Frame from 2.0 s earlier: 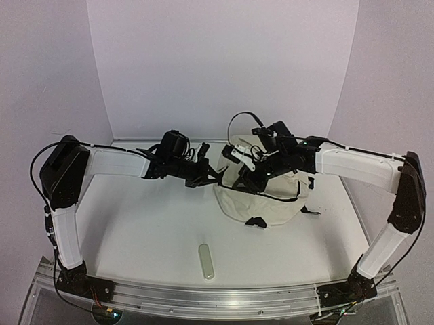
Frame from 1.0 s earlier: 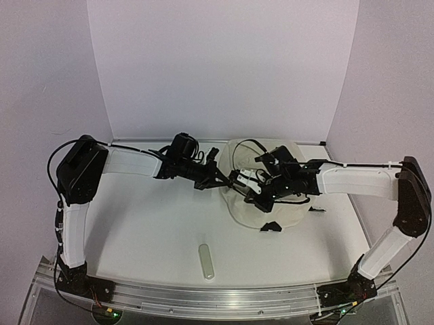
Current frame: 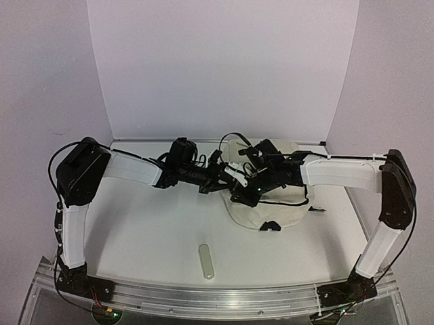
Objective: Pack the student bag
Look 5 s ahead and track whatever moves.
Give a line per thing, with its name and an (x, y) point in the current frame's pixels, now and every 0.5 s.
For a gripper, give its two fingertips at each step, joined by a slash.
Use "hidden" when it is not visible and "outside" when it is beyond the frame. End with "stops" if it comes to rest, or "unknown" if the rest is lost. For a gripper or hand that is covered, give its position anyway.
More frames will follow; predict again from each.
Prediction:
left gripper: (235, 186)/(235, 183) (234, 187)/(234, 185) (235, 192)/(235, 190) (231, 192)/(231, 190) (231, 196)/(231, 194) (234, 202)/(234, 198) (242, 202)/(241, 199) (232, 191)/(231, 188) (221, 179)/(221, 176) (222, 180)/(222, 176) (227, 187)/(229, 182)
right gripper: (231, 198)/(233, 201) (238, 197)/(240, 200) (242, 200)/(244, 203) (246, 167)/(248, 170) (232, 173)/(234, 176) (231, 182)/(233, 186) (237, 180)/(240, 183) (245, 195)/(248, 198) (253, 210)/(256, 212) (255, 215)/(257, 217) (253, 215)/(256, 217)

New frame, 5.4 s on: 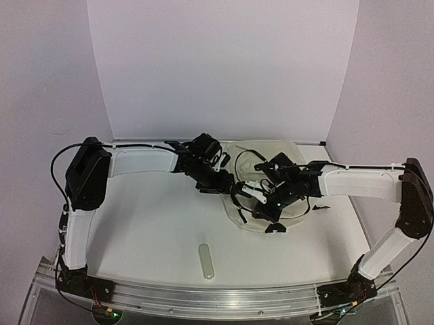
left gripper: (233, 193)/(235, 187) (226, 190)/(228, 185) (219, 187)/(220, 183) (220, 201)/(219, 198) (233, 229)/(230, 225) (240, 215)/(238, 212) (236, 205)/(234, 202) (231, 197)/(229, 194) (232, 197)/(230, 194) (248, 216)/(244, 213) (247, 217)/(243, 211)

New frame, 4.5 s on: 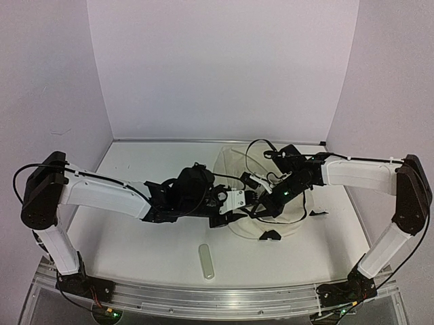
cream backpack with black zippers: (262, 191) (262, 191) (262, 191) (261, 191) (262, 190) (263, 191) (264, 192) (264, 193) (264, 194) (262, 191) (253, 180)
left gripper: (248, 216)/(244, 213) (247, 217)/(243, 211) (245, 215)/(241, 209) (244, 206)/(241, 204) (243, 202)/(241, 199) (241, 198)/(239, 195) (236, 193)/(235, 190) (227, 191)/(226, 188) (219, 187)/(219, 185) (218, 178)/(218, 175) (192, 162)/(192, 159)
right gripper: (250, 215)/(252, 218) (250, 215)/(252, 218) (250, 215)/(252, 218) (246, 211)/(248, 214) (247, 209)/(249, 212) (248, 209)/(250, 212) (250, 214)/(252, 217) (255, 216)/(257, 219) (259, 217)/(261, 220) (251, 215)/(253, 218) (257, 173)/(259, 176)

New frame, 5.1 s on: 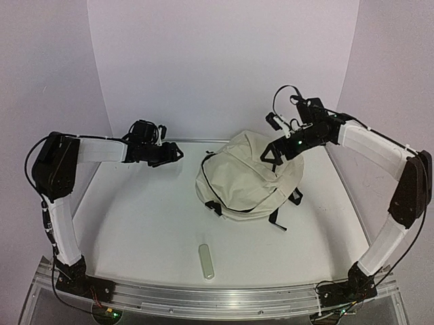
cream backpack with black zippers: (250, 177) (251, 177) (250, 180) (245, 190) (245, 195) (246, 195) (247, 195) (247, 196) (246, 194) (245, 192) (243, 191)
left gripper: (183, 157)/(183, 154) (205, 181)/(204, 177) (213, 192)/(213, 186) (205, 168)/(206, 162) (202, 175)/(201, 171) (201, 190)/(200, 187) (205, 196)/(204, 193) (209, 201)/(208, 199) (205, 198)/(205, 195) (202, 193)/(202, 190) (202, 182)/(202, 179)
right gripper: (260, 158)/(262, 161) (268, 152)/(270, 155) (267, 171)/(269, 174) (267, 193)/(269, 196) (260, 185)/(262, 189) (241, 196)/(243, 199) (237, 192)/(240, 194) (233, 188)/(236, 190) (236, 183)/(239, 185) (240, 177)/(242, 180) (240, 177)/(242, 179)

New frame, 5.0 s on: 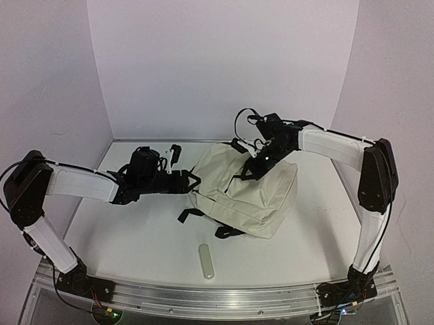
left gripper: (201, 182)/(200, 179) (223, 187)/(224, 182) (224, 189)/(228, 181) (220, 191)/(225, 183) (214, 194)/(220, 185) (213, 194)/(219, 185) (216, 200)/(216, 196) (202, 237)/(203, 232) (197, 255)/(218, 259) (199, 259)/(216, 261) (201, 258)/(216, 261)
right gripper: (240, 177)/(242, 179) (240, 176)/(242, 178) (239, 175)/(242, 178) (247, 166)/(249, 169) (257, 154)/(259, 156) (255, 154)/(257, 156) (264, 146)/(267, 149) (267, 154)/(269, 157) (269, 156)/(271, 159) (272, 150)/(274, 154) (272, 150)/(274, 154)

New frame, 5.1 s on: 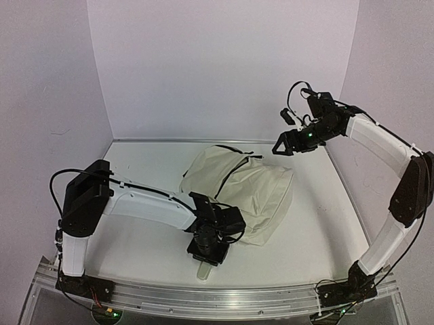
cream backpack with black zippers: (239, 196) (239, 196) (239, 196) (239, 196) (239, 196) (241, 197) (246, 197) (265, 187) (264, 186) (247, 193) (230, 200)
pale green oblong case: (207, 263) (207, 263) (207, 260) (199, 232) (184, 187) (183, 185) (183, 184) (186, 186) (186, 185) (183, 183) (180, 182)
left gripper: (201, 257)/(216, 261) (202, 258)/(216, 262) (201, 254)/(215, 258) (194, 227)/(208, 230) (179, 181)/(193, 179) (178, 180)/(193, 178) (178, 179)/(192, 177) (180, 182)/(195, 180) (181, 181)/(195, 178) (178, 179)/(192, 176) (174, 178)/(188, 174)
right gripper: (272, 150)/(274, 154) (271, 152)/(273, 155) (270, 153)/(272, 156) (258, 156)/(260, 159) (235, 169)/(237, 171) (237, 184)/(240, 187) (243, 193)/(246, 198) (270, 167)/(272, 173) (266, 162)/(269, 166) (247, 169)/(250, 174) (229, 177)/(232, 182)

